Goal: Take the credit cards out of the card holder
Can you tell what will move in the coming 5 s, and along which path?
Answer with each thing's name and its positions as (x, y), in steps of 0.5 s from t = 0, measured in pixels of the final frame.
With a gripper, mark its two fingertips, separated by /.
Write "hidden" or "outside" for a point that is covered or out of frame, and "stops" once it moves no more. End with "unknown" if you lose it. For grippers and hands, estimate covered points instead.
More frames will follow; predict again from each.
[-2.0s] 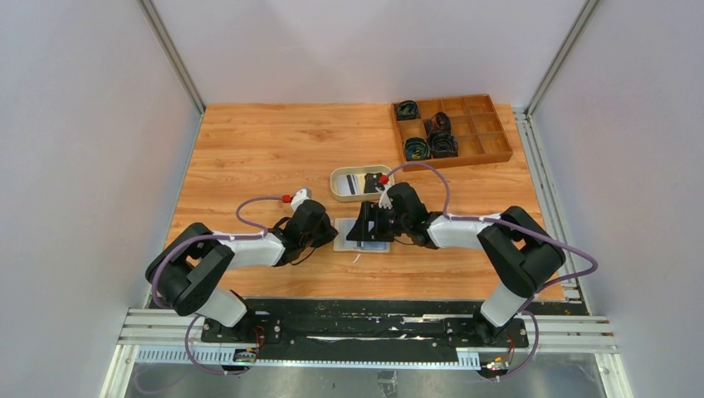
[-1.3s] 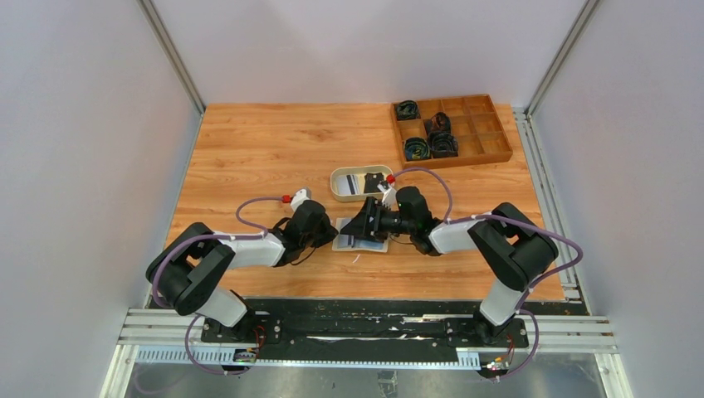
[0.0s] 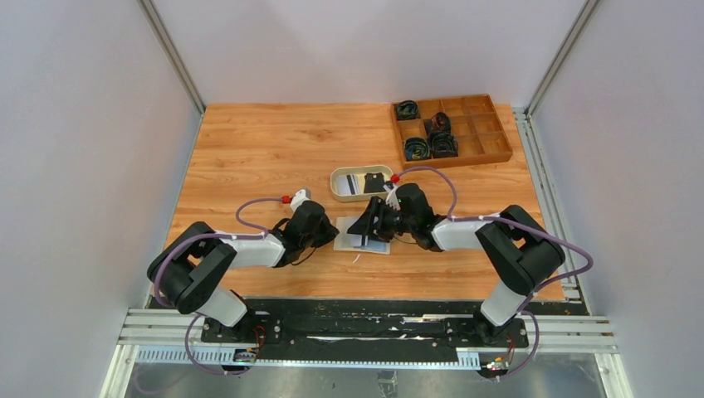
beige card holder with blue sleeves: (362, 235) (363, 234) (363, 235) (361, 239) (361, 239) (361, 239) (361, 239) (358, 241) (354, 228) (343, 218) (342, 204)
white card with dark stripe: (368, 235) (379, 226) (369, 185) (349, 173) (346, 177) (347, 183) (347, 184) (347, 185) (347, 185) (347, 185) hidden
robot's left gripper: (337, 231)/(337, 231) (337, 231)/(337, 231) (337, 231)/(337, 231) (336, 234)/(336, 234) (336, 234)/(336, 234) (336, 234)/(336, 234) (336, 234)/(336, 234) (332, 234)/(332, 234) (340, 212)/(340, 212) (334, 200)/(334, 200) (333, 190)/(333, 190)
robot's right gripper: (348, 231)/(358, 236) (380, 241)/(380, 241) (370, 189)/(370, 189) (348, 177)/(348, 177) (345, 181)/(345, 181) (344, 186)/(348, 185) (350, 182)/(360, 180) (354, 171)/(374, 168) (367, 183)/(388, 180) (367, 179)/(388, 175) (355, 184)/(368, 183)

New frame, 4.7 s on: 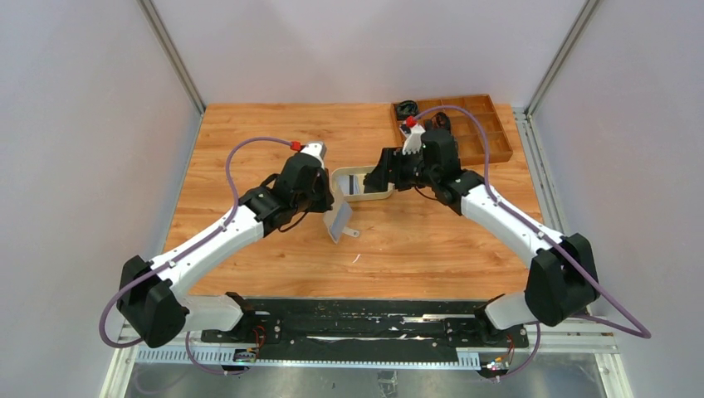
beige card holder with blue sleeves: (338, 215) (345, 198) (352, 181) (353, 176) (353, 175) (353, 175) (353, 175) (357, 179) (361, 183) (363, 189) (360, 190)
robot's left gripper: (332, 198)/(332, 198) (333, 183)/(333, 183) (340, 169)/(340, 169) (341, 165)/(341, 165) (341, 165)/(341, 165) (342, 164)/(342, 164) (342, 163)/(342, 163) (339, 161)/(339, 161) (341, 167)/(341, 167) (340, 171)/(344, 168) (339, 175)/(345, 172)
robot's right gripper: (364, 181)/(384, 178) (353, 182)/(363, 181) (357, 176)/(363, 175) (357, 174)/(359, 173) (355, 174)/(355, 174) (353, 175)/(351, 176) (353, 177)/(350, 177) (356, 178)/(351, 179) stops

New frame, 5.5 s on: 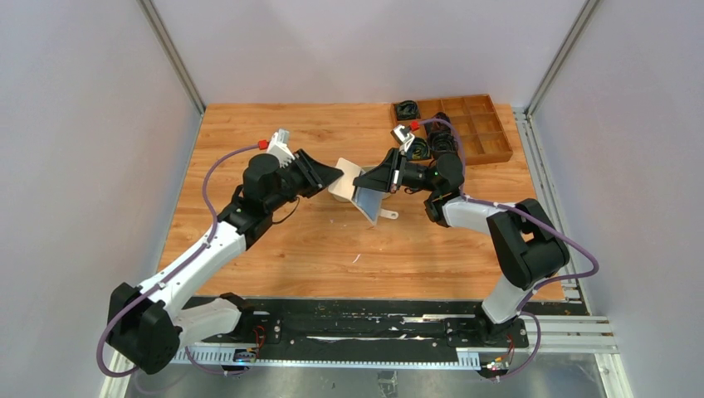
beige card holder with blue sleeves: (357, 190) (352, 185) (346, 178) (346, 175) stops
robot's left gripper: (338, 173)/(341, 171) (342, 169)/(342, 169) (335, 160)/(335, 160) stops
robot's right gripper: (352, 183)/(352, 183) (354, 182)/(353, 183) (356, 175)/(357, 176) (357, 171)/(356, 171) (355, 170)/(353, 171) (349, 170)/(347, 171) stops

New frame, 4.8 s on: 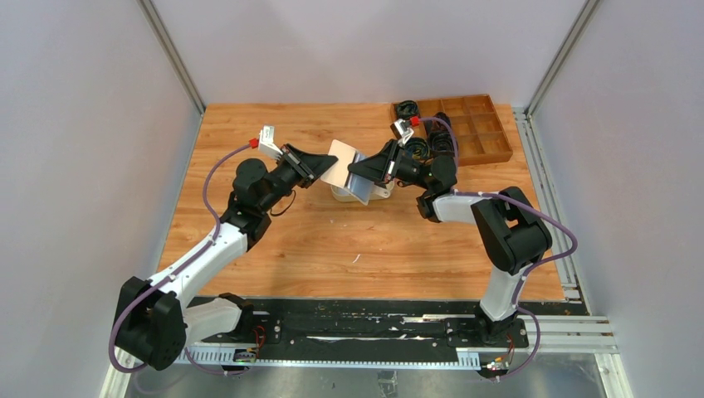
beige card holder with blue sleeves: (349, 171) (349, 171) (350, 170) (350, 170) (350, 170) (350, 170) (350, 171) (338, 167) (334, 174) (343, 207) (359, 245)
black card: hidden hidden hidden hidden hidden hidden hidden (353, 176) (369, 171) (385, 174) (394, 165)
robot's left gripper: (336, 158)/(336, 158) (336, 158)/(336, 158) (336, 159)/(337, 158) (331, 162)/(333, 160) (329, 161)/(331, 159) (329, 159)/(329, 158) (330, 157)/(330, 157) (323, 154)/(323, 154) (320, 157)/(320, 157) (335, 192)/(335, 192) (345, 225)/(345, 225)
robot's right gripper: (349, 167)/(348, 167) (349, 167)/(349, 167) (350, 166)/(350, 166) (350, 166)/(350, 166) (350, 166)/(350, 166) (350, 166)/(350, 166) (351, 168)/(351, 168) (362, 177)/(362, 177) (377, 177)/(377, 177) (393, 173)/(393, 173) (400, 160)/(400, 160)

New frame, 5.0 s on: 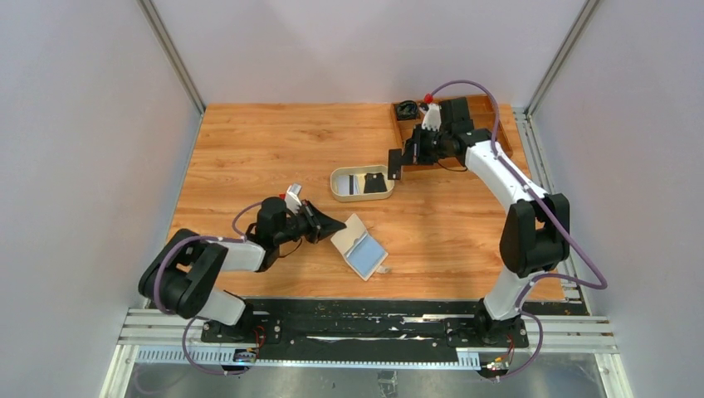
beige card holder with blue sleeves: (360, 247) (361, 245) (354, 235) (347, 232) (345, 238) stops
black card: (395, 164) (391, 174) (380, 175) (374, 178) stops
robot's left gripper: (346, 226)/(346, 226) (345, 227)/(345, 227) (340, 224)/(340, 224) (329, 220)/(329, 220) (323, 225)/(323, 225) stops
robot's right gripper: (400, 161)/(400, 161) (393, 169)/(393, 169) (381, 170)/(381, 170) (377, 177)/(377, 177) (378, 177)/(378, 177) (380, 176)/(380, 176) (376, 168)/(383, 168) (354, 181)/(355, 180) (356, 186)/(356, 186) (361, 183)/(361, 183) (364, 180)/(364, 180)

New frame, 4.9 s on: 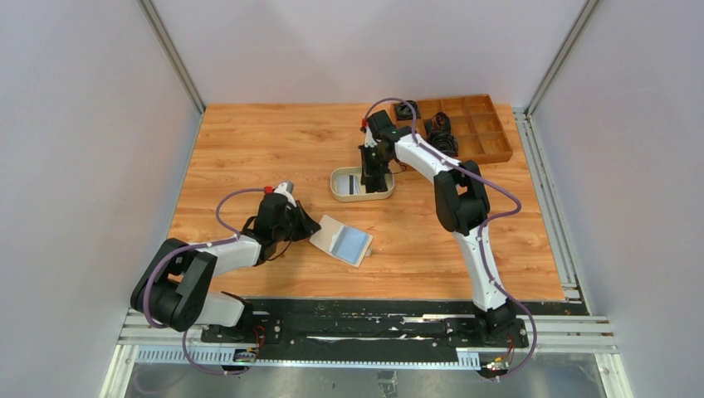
beige card holder with blue sleeves: (341, 241) (341, 241) (340, 241) (340, 241) (338, 241) (338, 241) (338, 241) (333, 239) (330, 239) (326, 241) (325, 242)
robot's left gripper: (320, 226)/(320, 226) (320, 226)/(320, 226) (319, 225)/(319, 225) (318, 225)/(318, 225) (316, 226)/(316, 226) (316, 226)/(316, 226) (316, 226)/(316, 226) (313, 225)/(313, 225) (307, 225)/(307, 225) (304, 227)/(304, 227) (303, 230)/(303, 230)
robot's right gripper: (362, 181)/(362, 181) (362, 178)/(367, 178) (362, 180)/(366, 180) (360, 183)/(364, 182) (358, 183)/(367, 181) (357, 183)/(367, 181) (350, 178)/(358, 176) (355, 173)/(365, 170) (350, 240)/(360, 238) (352, 242)/(358, 242) (351, 246)/(356, 245)

